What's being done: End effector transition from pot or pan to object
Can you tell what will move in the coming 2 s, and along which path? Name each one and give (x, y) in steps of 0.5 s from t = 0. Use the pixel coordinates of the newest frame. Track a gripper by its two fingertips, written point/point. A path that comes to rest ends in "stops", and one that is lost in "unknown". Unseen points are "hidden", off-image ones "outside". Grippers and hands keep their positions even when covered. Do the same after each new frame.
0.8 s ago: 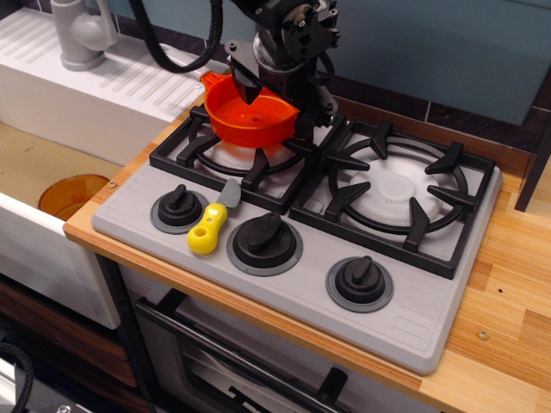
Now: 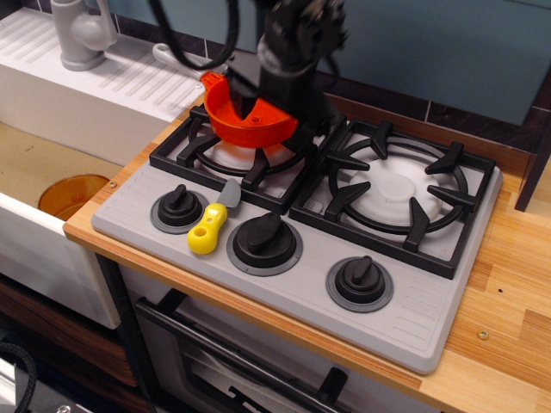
black robot gripper: (242, 118)/(295, 151) (237, 83)/(294, 118) (129, 101)/(186, 141) (137, 138)/(192, 180) (121, 163)/(183, 203)

